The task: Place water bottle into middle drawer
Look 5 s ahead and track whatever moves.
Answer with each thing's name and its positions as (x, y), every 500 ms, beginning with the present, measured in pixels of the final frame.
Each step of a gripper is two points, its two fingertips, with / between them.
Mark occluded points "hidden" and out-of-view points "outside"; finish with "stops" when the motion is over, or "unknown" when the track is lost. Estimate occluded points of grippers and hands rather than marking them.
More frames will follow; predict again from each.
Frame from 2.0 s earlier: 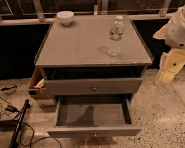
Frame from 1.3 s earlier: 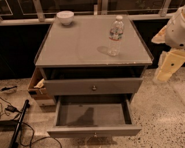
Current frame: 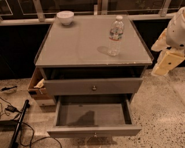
robot gripper: (154, 75)/(152, 49) (156, 77)/(159, 34) (154, 71)/(162, 26) (149, 63)/(160, 23) (140, 53)/(152, 20) (132, 47)/(145, 18) (129, 45)/(142, 19) (128, 45)/(140, 21) (125, 45)/(137, 22) (121, 44)/(134, 22) (117, 44)/(128, 22)

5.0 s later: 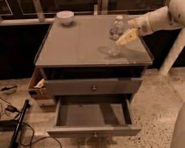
clear plastic water bottle: (116, 36) (116, 36) (116, 36) (116, 36) (116, 36) (116, 36) (116, 36) (118, 34) (124, 32) (129, 31) (130, 34)
robot gripper: (117, 44)/(128, 22) (113, 44)/(124, 22) (111, 42)/(120, 23) (109, 41)/(116, 25) (107, 39)/(113, 27) (107, 38)/(111, 29) (107, 36)/(111, 29) (109, 35)/(112, 28) (114, 32)/(117, 24) (118, 32)/(121, 22) (119, 35)/(122, 25)

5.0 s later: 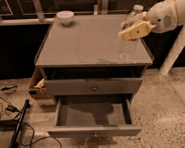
clear plastic water bottle: (130, 34) (135, 44) (135, 54) (133, 60) (126, 71) (121, 85) (116, 99) (115, 98) (112, 98) (110, 102) (109, 103)
robot gripper: (119, 35)/(122, 25) (122, 46)/(125, 33) (122, 57)/(125, 42) (121, 64)/(123, 48) (115, 76)/(117, 59) (111, 89)/(113, 73) (108, 101)/(109, 88) (107, 101)/(108, 88) (104, 102)/(105, 89) (103, 106)/(104, 93) (102, 107)/(103, 95)

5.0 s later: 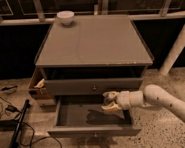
clear plastic water bottle: (109, 103) (108, 106) (108, 108) (107, 110) (106, 112) (106, 111) (105, 111) stops
robot gripper: (102, 107)/(103, 95) (102, 110)/(103, 98) (102, 112)/(103, 101) (101, 114)/(102, 103) (100, 116)/(101, 105) (100, 115)/(101, 105) (100, 115)/(101, 105) (99, 115)/(101, 105) (99, 115)/(101, 105) (100, 118)/(102, 103) (103, 126)/(105, 98)

